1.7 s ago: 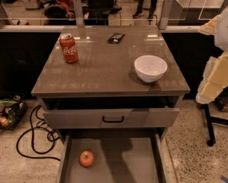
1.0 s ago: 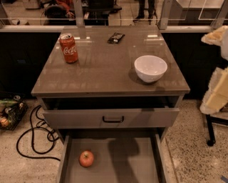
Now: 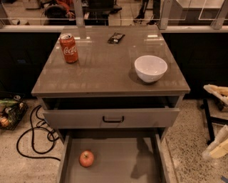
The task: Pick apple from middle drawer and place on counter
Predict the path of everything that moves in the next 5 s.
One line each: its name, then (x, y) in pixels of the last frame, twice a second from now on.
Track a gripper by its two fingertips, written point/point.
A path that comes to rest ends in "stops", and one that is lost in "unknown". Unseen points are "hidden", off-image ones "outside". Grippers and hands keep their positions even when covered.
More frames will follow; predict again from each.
white robot gripper with yellow fingers: (204, 87)/(204, 156) (188, 99)/(186, 165) (179, 107)/(177, 167) (174, 112)/(172, 168) (168, 119)/(166, 172) (159, 124)/(157, 176) (148, 129)/(147, 179) (144, 130)/(144, 179) (137, 131)/(135, 177) (130, 133)/(126, 176) (121, 134)/(117, 176)

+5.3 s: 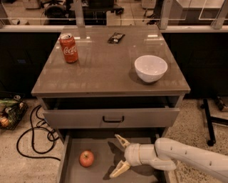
white robot gripper with yellow fingers: (115, 135)/(110, 176) (106, 137)/(99, 176) (104, 135)/(97, 174) (101, 134)/(93, 171) (96, 134)/(89, 170) (92, 136)/(85, 173) (90, 139)/(84, 176) (86, 144)/(82, 170) (84, 147)/(81, 165) stops

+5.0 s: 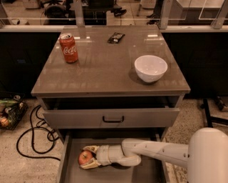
red apple: (85, 159) (89, 156) (93, 155) (94, 155) (92, 152) (87, 147) (85, 143) (89, 132) (90, 119) (87, 105) (83, 93)
white robot gripper with yellow fingers: (83, 149)/(81, 166) (87, 145)/(83, 164) (91, 143)/(85, 164) (93, 142)/(87, 164) (91, 139)/(84, 161) (87, 133)/(77, 156) (86, 128)/(73, 152) (90, 117)/(76, 140) (90, 104)/(77, 127) (88, 89)/(73, 111) (84, 76)/(68, 97)

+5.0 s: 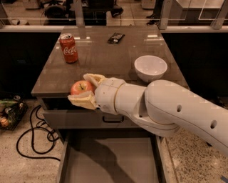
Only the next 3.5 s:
red apple: (83, 93) (85, 82) (87, 72) (89, 68) (89, 69) stops
white robot gripper with yellow fingers: (84, 76)/(68, 97) (86, 66)/(71, 85) (88, 55)/(73, 73) (90, 53)/(76, 67) (90, 54)/(77, 67) stops

